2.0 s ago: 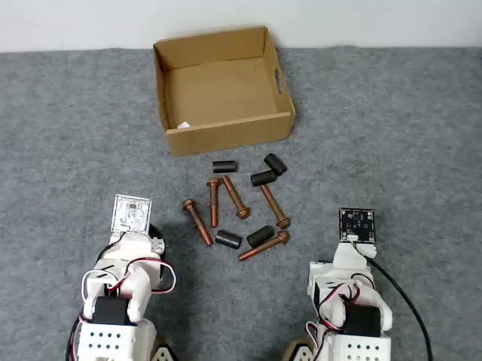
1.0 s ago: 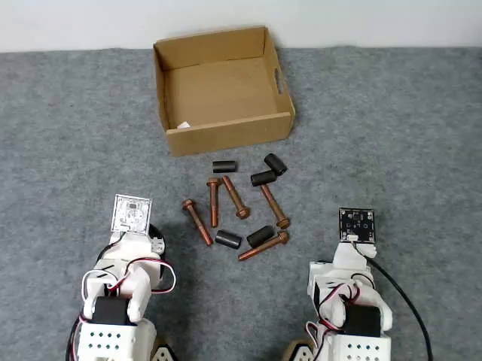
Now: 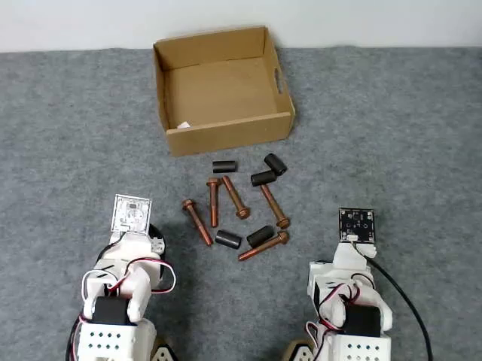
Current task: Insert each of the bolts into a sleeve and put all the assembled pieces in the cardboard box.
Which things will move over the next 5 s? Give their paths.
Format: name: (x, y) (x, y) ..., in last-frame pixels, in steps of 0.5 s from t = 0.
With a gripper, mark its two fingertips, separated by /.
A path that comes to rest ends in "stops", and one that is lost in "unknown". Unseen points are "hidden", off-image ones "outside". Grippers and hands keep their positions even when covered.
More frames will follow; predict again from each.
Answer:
right gripper: (325, 264)/(331, 264) (325, 264)/(331, 264) (328, 237)/(334, 236) (303, 224)/(310, 223) (275, 219)/(285, 215) (254, 204)/(269, 194) (265, 178)/(285, 163) (267, 181)/(287, 162) (266, 171)/(286, 157) (269, 172)/(285, 161) (271, 170)/(285, 160)

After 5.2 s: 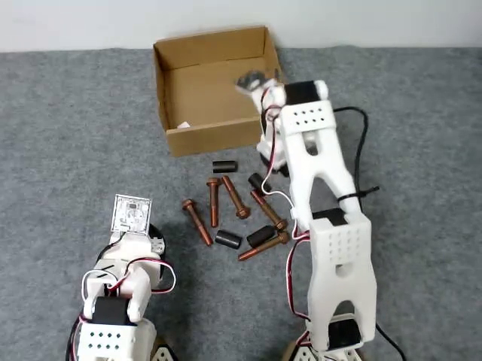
black sleeve: (281, 165) (310, 166) hidden (341, 236) hidden hidden (361, 247) (361, 247) (361, 247) (361, 247) (341, 244)
copper bolt: (197, 222) (197, 222) (197, 222) (197, 222) (197, 222) (197, 222) (197, 222) (197, 222) (193, 222) (185, 223) (185, 196)
left gripper: (146, 226)/(151, 226) (148, 226)/(153, 226) (157, 226)/(162, 227) (163, 230)/(168, 231) (153, 225)/(159, 226) (151, 214)/(161, 216) (170, 207)/(192, 207) (177, 213)/(207, 209) (175, 217)/(200, 213) (178, 214)/(191, 212) (179, 189)/(194, 190)
right gripper: (273, 168)/(286, 159) (302, 166)/(318, 162) (327, 205)/(345, 205) (334, 232)/(351, 235) (341, 244)/(358, 249) (349, 252)/(366, 257) (351, 248)/(369, 253) (352, 244)/(371, 250) (352, 244)/(371, 250) (352, 244)/(371, 250) (331, 244)/(351, 247)

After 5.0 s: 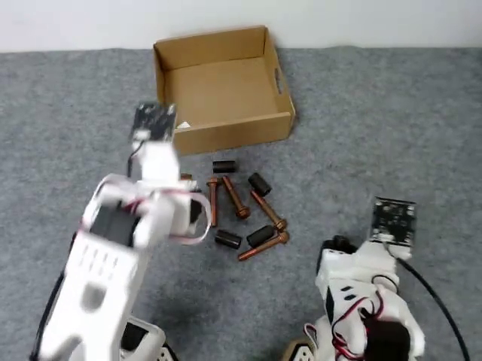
black sleeve: (341, 244) (294, 233) (279, 238) (259, 237) (242, 236) (240, 236) (239, 237) (238, 237) (260, 221) (276, 177) (260, 111)
copper bolt: (185, 196) (173, 207) (174, 196) (198, 205) (219, 214) (226, 222) (232, 229) (239, 235) (261, 218) (276, 173) (260, 109)
left gripper: (179, 189)/(194, 190) (162, 199)/(177, 201) (158, 187)/(176, 187) (181, 195)/(200, 197) (202, 203)/(222, 206) (210, 212)/(237, 221) (219, 220)/(252, 236) (220, 222)/(257, 243) (181, 205)/(202, 216) (151, 205)/(157, 206) (147, 217)/(152, 217)
right gripper: (331, 244)/(351, 247) (285, 236)/(304, 233) (270, 241)/(289, 236) (251, 243)/(269, 233) (235, 245)/(251, 229) (234, 244)/(250, 228) (232, 243)/(249, 227) (232, 242)/(248, 225) (251, 224)/(270, 212) (266, 177)/(286, 172) (250, 112)/(269, 109)

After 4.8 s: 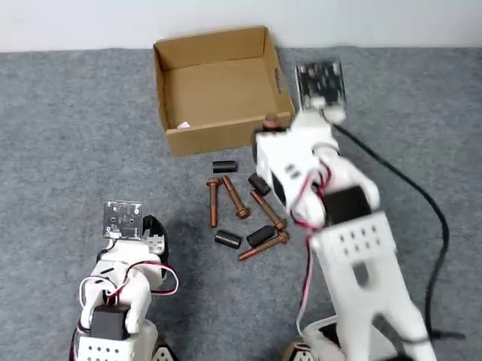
black sleeve: (271, 133) (243, 77) hidden hidden hidden hidden hidden hidden hidden (249, 122) (249, 122)
black sleeve: (260, 183) (260, 183) (260, 183) (260, 183) (260, 183) (260, 183) (260, 183) (261, 183) (280, 188) (303, 193) hidden
copper bolt: (271, 131) (243, 76) (246, 95) (246, 115) hidden hidden (248, 117) hidden hidden (248, 117) (248, 117)
right gripper: (261, 134)/(281, 131) (234, 80)/(252, 76) (239, 102)/(255, 97) (239, 121)/(258, 117) (232, 123)/(254, 117) (241, 167)/(263, 154) (243, 189)/(264, 174) (252, 188)/(267, 178) (273, 188)/(288, 184) (296, 189)/(312, 191) (320, 217)/(336, 223)

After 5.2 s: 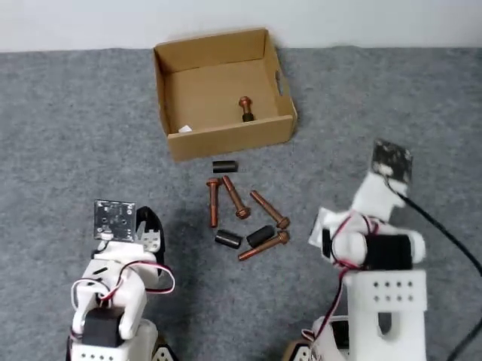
black sleeve: hidden hidden (356, 242) (359, 238) (359, 238) (359, 238) (346, 238) (308, 241) (262, 250) (225, 257) (223, 257)
copper bolt: (214, 202) (214, 202) (214, 202) (214, 202) (213, 202) (206, 186) (191, 172) (177, 185) (177, 201) (181, 215) (198, 224)
left gripper: (142, 208)/(148, 208) (150, 196)/(157, 196) (192, 182)/(215, 183) (203, 183)/(229, 182) (205, 193)/(221, 193) (199, 176)/(212, 175) (183, 154)/(197, 154) (167, 164)/(183, 165) (162, 184)/(179, 184) (164, 202)/(182, 201) (182, 210)/(200, 210)
right gripper: (329, 236)/(346, 243) (341, 249)/(358, 257) (346, 240)/(364, 247) (349, 237)/(368, 244) (349, 237)/(368, 244) (349, 237)/(368, 244) (336, 237)/(356, 242) (298, 243)/(318, 242) (254, 256)/(271, 246) (217, 265)/(234, 249) (215, 265)/(232, 248)

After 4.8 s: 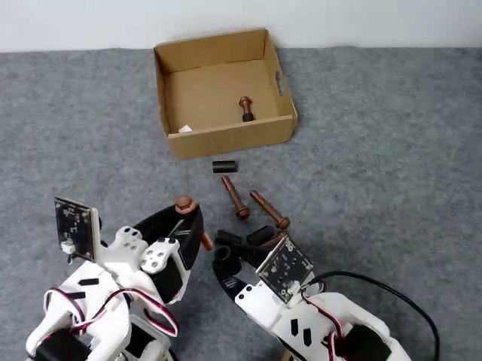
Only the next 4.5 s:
black sleeve: (225, 257) (221, 258) (221, 257) (220, 258) (222, 258) (259, 239) (253, 180) (236, 105) hidden hidden
copper bolt: (195, 223) (201, 225) (208, 227) (215, 247) (222, 257) (259, 236) (253, 177) (236, 102) (224, 105) hidden
left gripper: (179, 209)/(198, 209) (186, 211)/(204, 211) (193, 214)/(211, 214) (202, 238)/(222, 240) (196, 235)/(233, 255) (150, 212)/(163, 218) (145, 217)/(151, 218) (148, 223)/(154, 223) stops
right gripper: (217, 265)/(234, 249) (213, 265)/(230, 248) (213, 265)/(230, 247) (213, 265)/(230, 247) (214, 265)/(231, 247) (248, 243)/(268, 232) (241, 181)/(263, 174) (226, 106)/(245, 102) (216, 112)/(233, 106) (214, 121)/(234, 112)

